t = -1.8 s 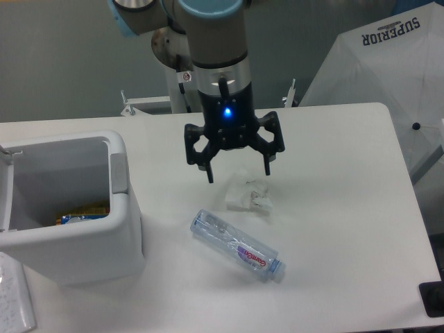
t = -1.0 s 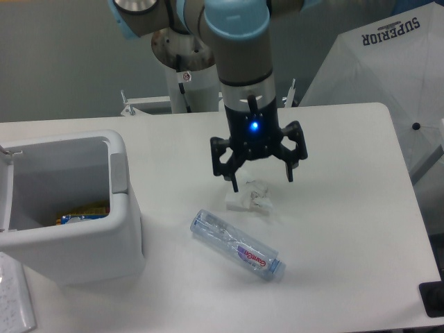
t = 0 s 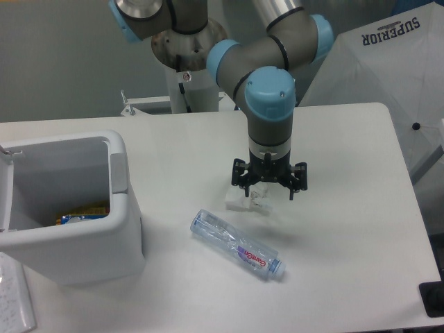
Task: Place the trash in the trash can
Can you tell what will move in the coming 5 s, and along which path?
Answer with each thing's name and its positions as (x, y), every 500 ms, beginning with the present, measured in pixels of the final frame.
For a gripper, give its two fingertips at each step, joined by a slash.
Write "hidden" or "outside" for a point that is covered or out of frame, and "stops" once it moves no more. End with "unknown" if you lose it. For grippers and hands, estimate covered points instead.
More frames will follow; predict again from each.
crumpled white plastic wrapper: (248, 194) (248, 194) (248, 194) (248, 194) (248, 194) (262, 196) (270, 197) (269, 211) (234, 204) (159, 197) (83, 190)
gripper: (291, 197)/(250, 194) (286, 195)/(249, 192) (283, 200)/(246, 200) (280, 201)/(248, 201) (275, 202)/(251, 202) (266, 203)/(261, 203) (266, 206)/(266, 206) (271, 221)/(271, 221) (249, 212)/(249, 212) (118, 184)/(117, 184) (33, 183)/(32, 182)

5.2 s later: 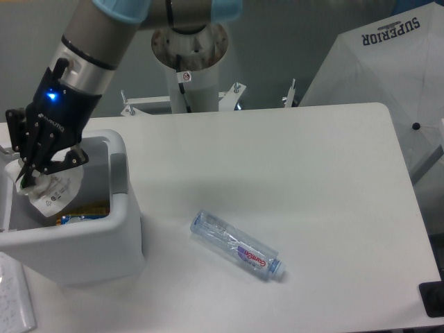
crumpled white plastic wrapper: (49, 187) (75, 214) (95, 207) stops
gripper: (24, 184)/(20, 181) (46, 191)/(4, 161) (120, 193)/(60, 171) (272, 202)/(230, 208) (309, 228)/(278, 246) (314, 239)/(286, 261) (312, 254)/(285, 277) (298, 261)/(272, 283) (299, 263)/(276, 283) (288, 267)/(271, 282) (284, 270)/(273, 280)

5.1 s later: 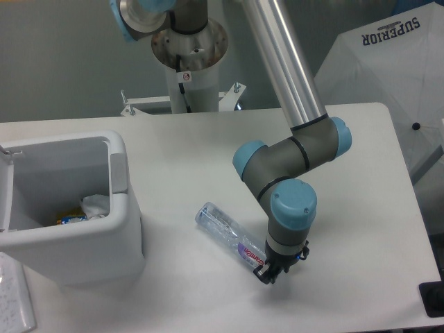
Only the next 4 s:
clear plastic water bottle: (238, 241) (253, 244) (250, 241) (184, 212) (118, 184) (60, 164) (42, 176) (62, 200) (71, 210)
gripper: (284, 271)/(273, 280) (285, 274)/(278, 280) (317, 279)/(312, 283) (316, 259)/(311, 261) (186, 191)/(178, 191) (28, 171)/(20, 169) (19, 190)/(11, 188) (58, 191)/outside (158, 191)/(90, 182)

